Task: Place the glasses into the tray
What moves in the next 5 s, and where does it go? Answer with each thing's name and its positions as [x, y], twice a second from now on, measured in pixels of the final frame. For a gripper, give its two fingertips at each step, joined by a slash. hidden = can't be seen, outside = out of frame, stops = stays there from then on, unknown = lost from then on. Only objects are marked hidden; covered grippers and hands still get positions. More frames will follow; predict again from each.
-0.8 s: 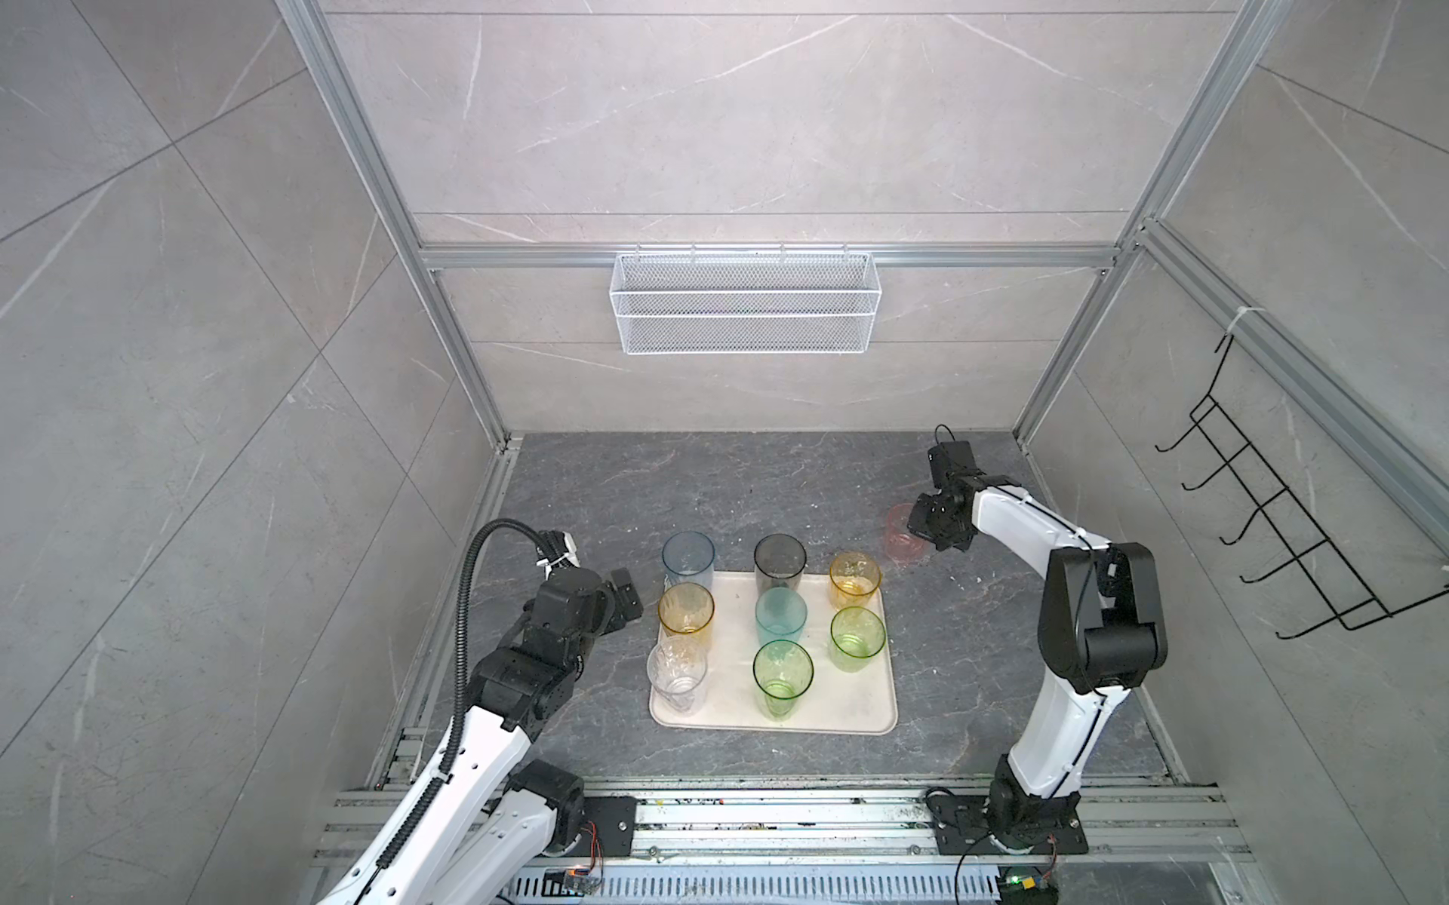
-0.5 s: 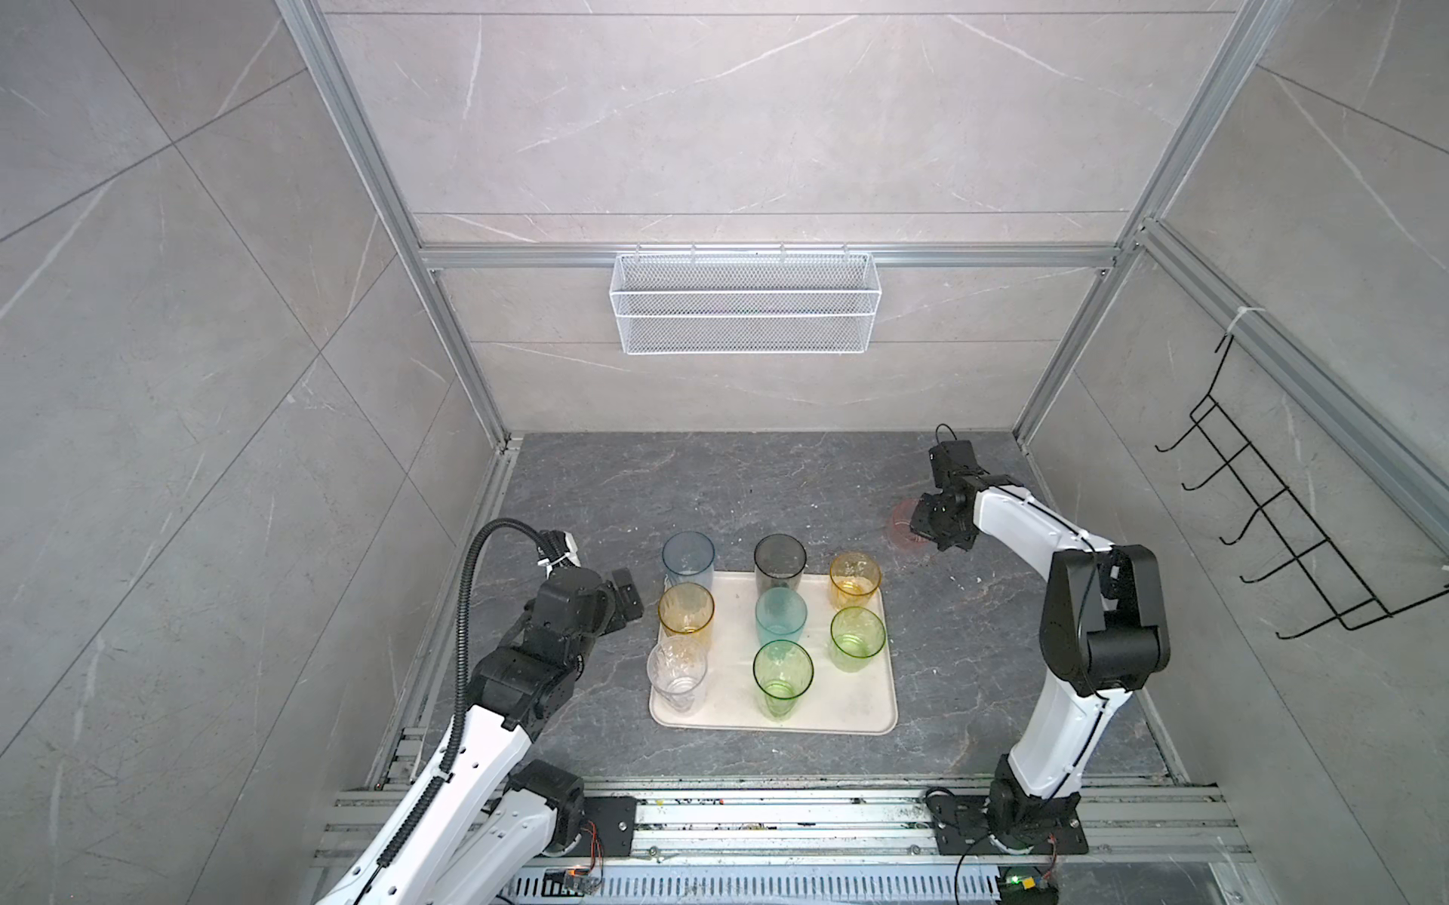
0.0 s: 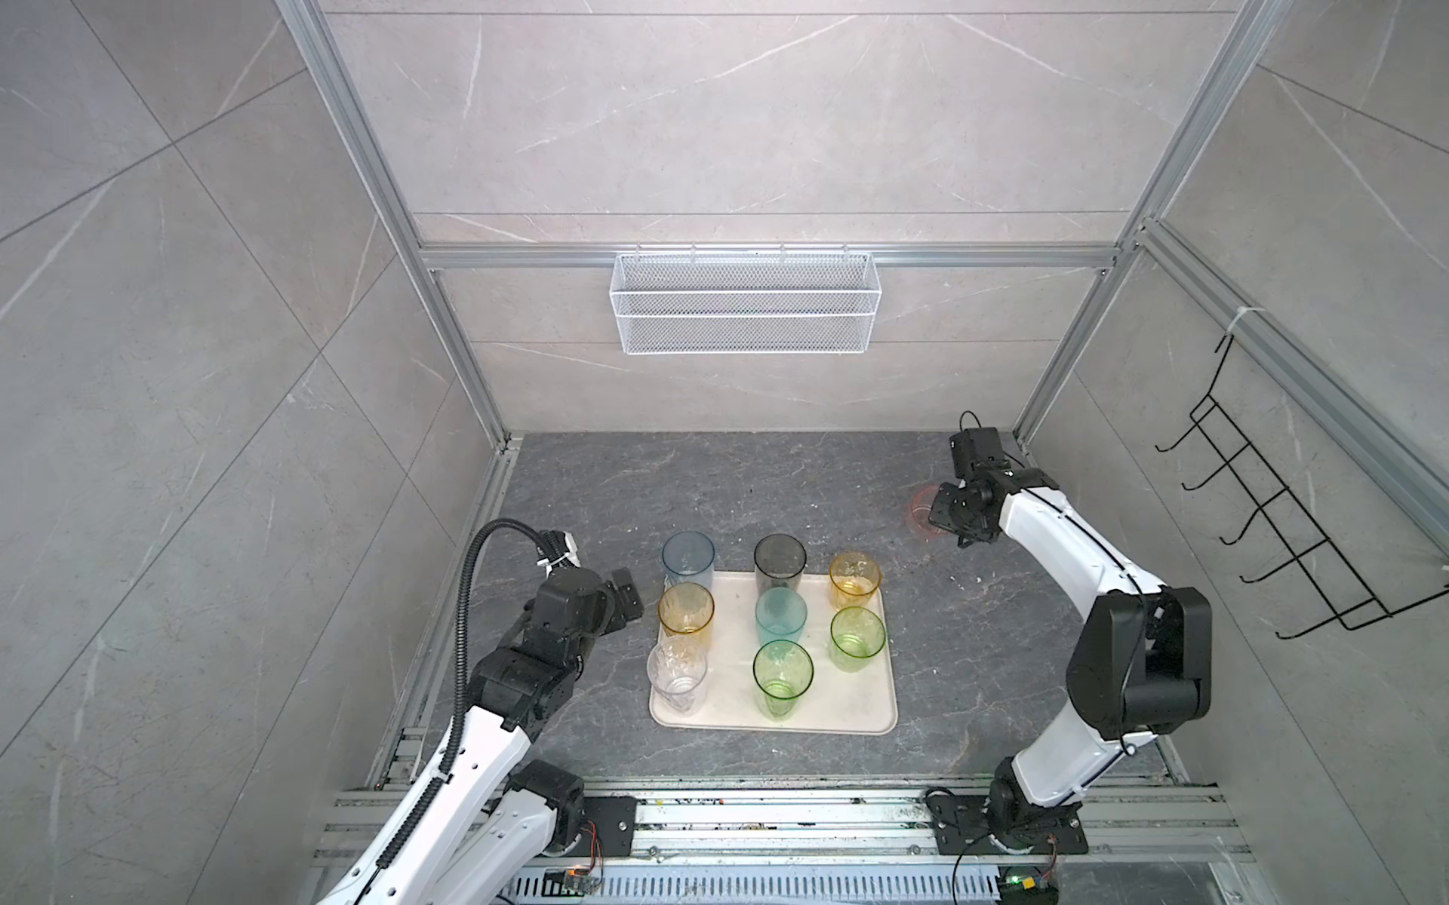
pink glass: [931, 514] [944, 516] [947, 542] [939, 569] [933, 615] [924, 672] [877, 697] [868, 701] stops
robot's right gripper: [953, 520]/[956, 521] [970, 526]/[972, 526] [975, 546]/[978, 547] [962, 571]/[965, 572] [965, 618]/[968, 618] [945, 670]/[948, 670] [893, 694]/[896, 693] stops

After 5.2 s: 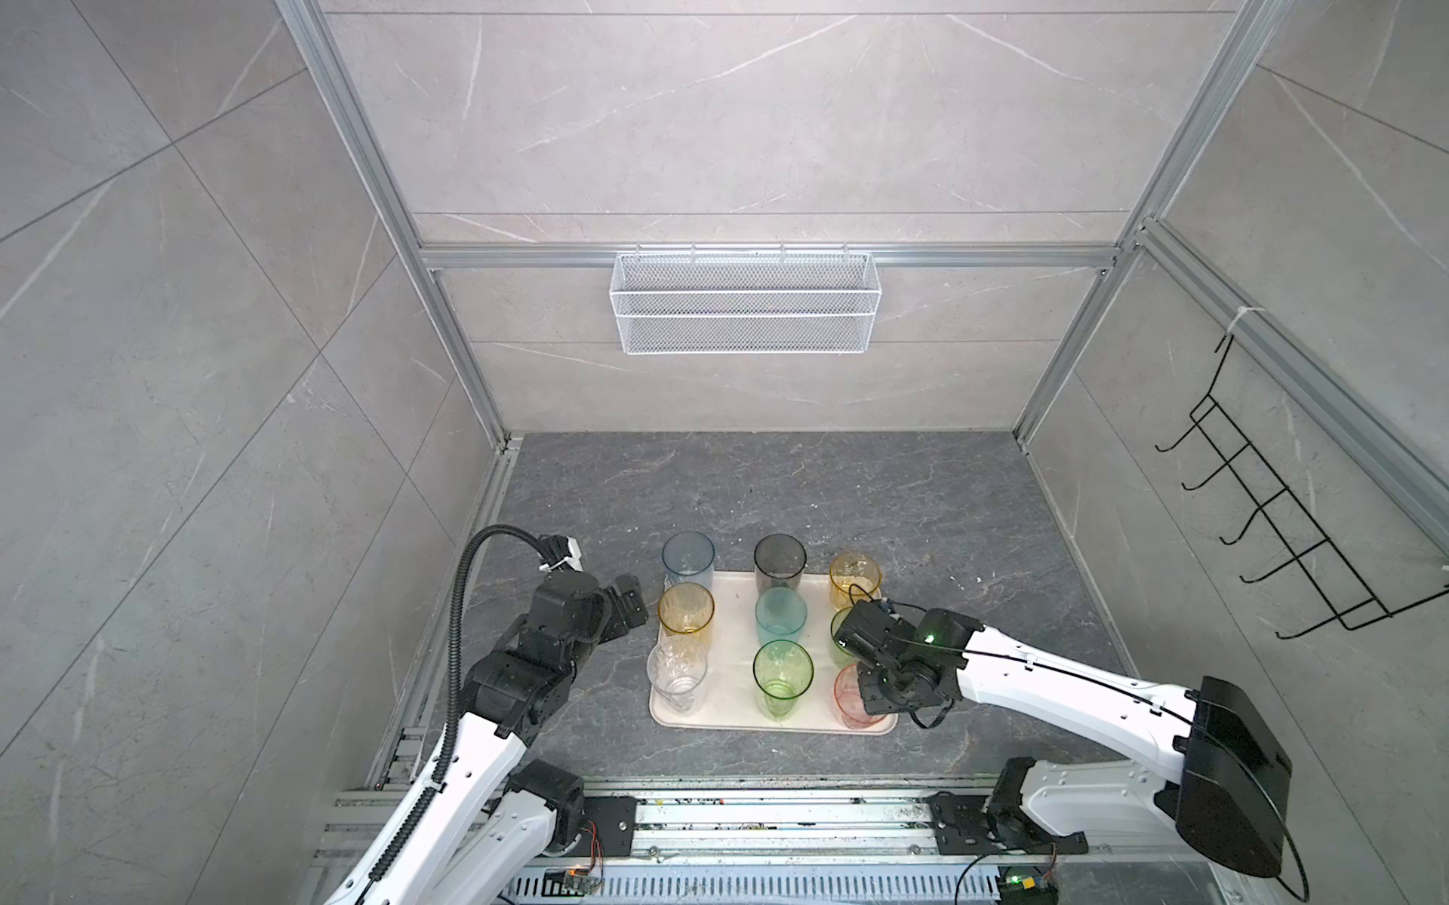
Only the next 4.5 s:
robot's left gripper: [577, 603]/[636, 582] [577, 603]/[636, 582] [575, 600]/[635, 579] [550, 572]/[615, 551] [523, 556]/[591, 540] [515, 596]/[575, 580] [530, 579]/[587, 567] [543, 578]/[600, 571] stops
robot's right gripper: [883, 694]/[886, 694] [878, 696]/[896, 694] [879, 656]/[908, 653] [910, 584]/[963, 584] [936, 530]/[1001, 540] [964, 546]/[1024, 563] [944, 547]/[1002, 561] [916, 555]/[970, 559] stops

